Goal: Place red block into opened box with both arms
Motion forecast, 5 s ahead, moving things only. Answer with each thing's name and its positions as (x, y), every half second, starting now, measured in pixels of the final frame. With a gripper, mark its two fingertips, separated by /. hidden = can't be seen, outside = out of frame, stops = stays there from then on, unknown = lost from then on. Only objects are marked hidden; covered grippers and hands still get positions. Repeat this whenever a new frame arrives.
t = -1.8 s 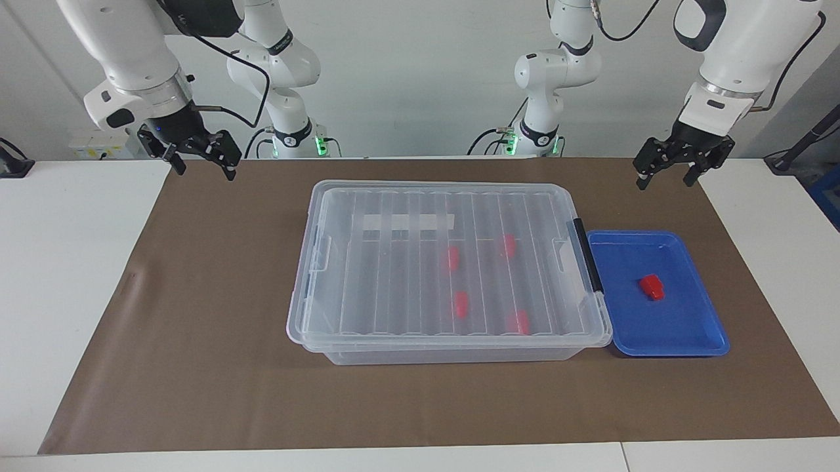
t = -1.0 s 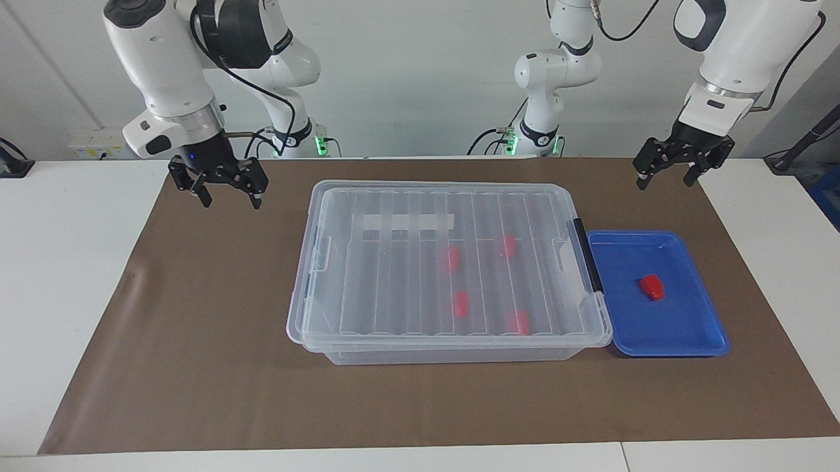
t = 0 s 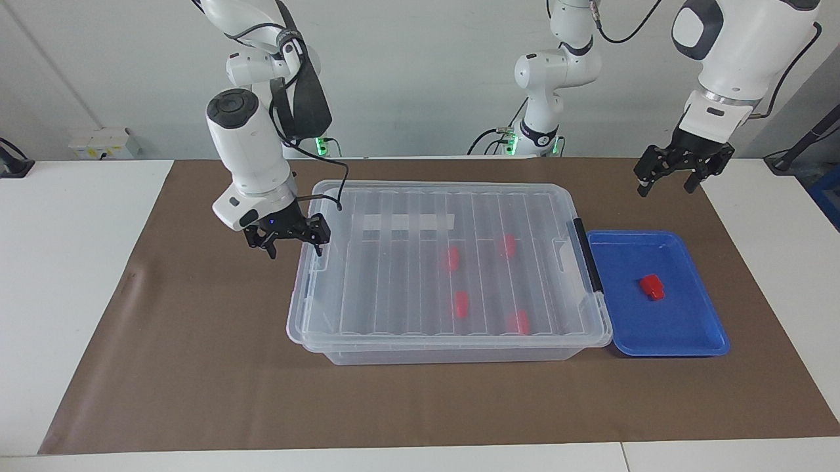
clear plastic lid: (446, 258) (446, 258) (431, 260) (414, 260) (398, 261) (386, 261) (372, 261) (358, 261) (351, 261) (338, 260) (337, 260)
red block: (651, 286) (651, 286) (651, 286) (651, 286) (652, 286) (655, 287) (660, 282) (677, 262) (628, 259) (567, 254) (548, 262)
robot's left gripper: (645, 193)/(688, 190) (651, 213)/(690, 206) (677, 258)/(711, 248) (649, 294)/(680, 286) (648, 298)/(677, 290) (650, 297)/(661, 295) (652, 297)/(663, 294) (677, 273)/(689, 269) (629, 272)/(638, 265) (568, 267)/(576, 260) (537, 272)/(547, 266)
robot's right gripper: (276, 256)/(318, 254) (269, 259)/(312, 258) (255, 262)/(298, 262) (234, 264)/(279, 266) (220, 264)/(264, 268) (208, 264)/(253, 268) (194, 263)/(239, 268) (178, 262)/(225, 267) (170, 261)/(217, 266) (157, 259)/(204, 264) (154, 256)/(202, 262)

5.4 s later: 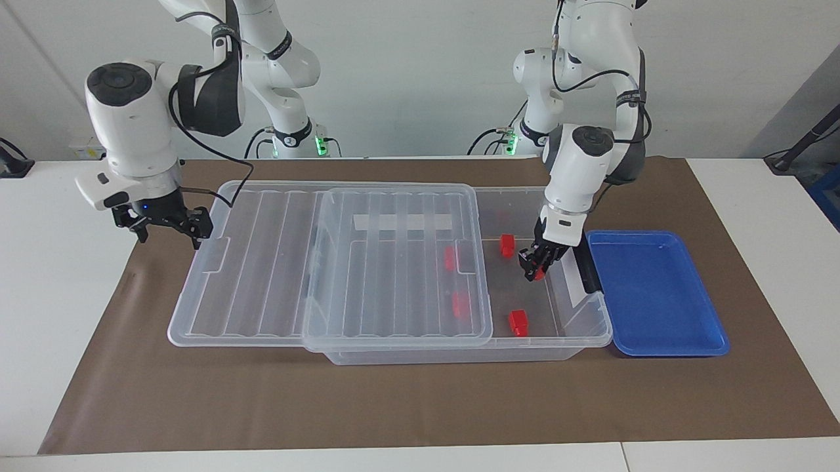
red block: (533, 267) (523, 277) (518, 282) stops
robot's left gripper: (530, 278)/(540, 274) (517, 291)/(527, 287) (513, 293)/(530, 286) (512, 287)/(539, 272) (538, 271)/(556, 247) (620, 233)/(643, 211) (655, 187)/(695, 177) (648, 183)/(691, 176) (636, 183)/(679, 177) stops
robot's right gripper: (146, 239)/(196, 246) (147, 204)/(196, 211) (151, 190)/(197, 195) (163, 191)/(209, 196) (168, 191)/(214, 196) (168, 191)/(214, 195) (168, 191)/(214, 195) (165, 198)/(207, 200) (153, 232)/(158, 231) (169, 273)/(169, 273) (185, 276)/(186, 276)

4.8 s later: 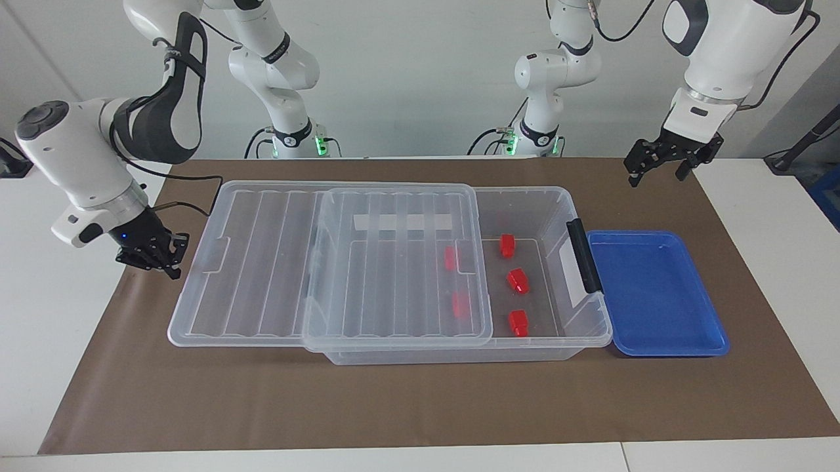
clear plastic lid: (337, 260) (344, 258) (376, 259) (406, 259) (427, 258) (435, 258) (441, 258) stops
robot's right gripper: (177, 275)/(177, 275) (195, 277)/(195, 277) (228, 278)/(228, 278) (261, 278)/(262, 277) (281, 275)/(282, 275) (288, 274)/(288, 274) (292, 273)/(293, 273) (293, 273)/(293, 273) (299, 272)/(299, 272) (276, 271)/(276, 271) (224, 229)/(245, 230)

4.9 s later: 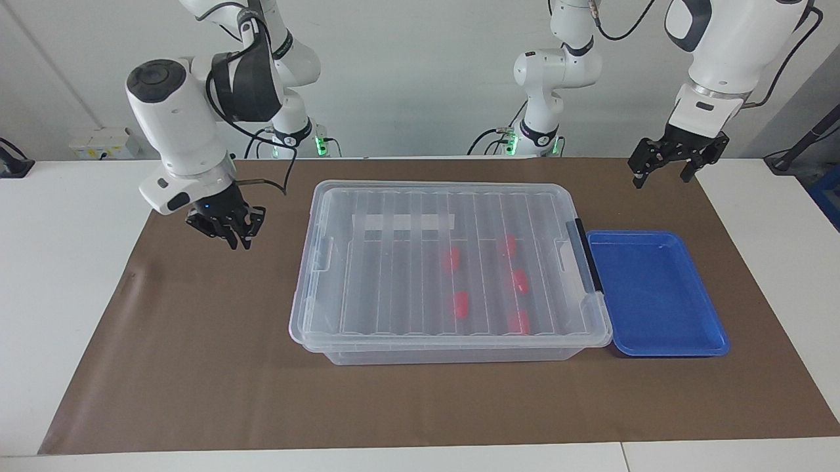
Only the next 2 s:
robot's right gripper: (237, 246)/(247, 246) (201, 188)/(246, 192) (189, 183)/(236, 188) (182, 184)/(229, 187) (182, 184)/(229, 187)

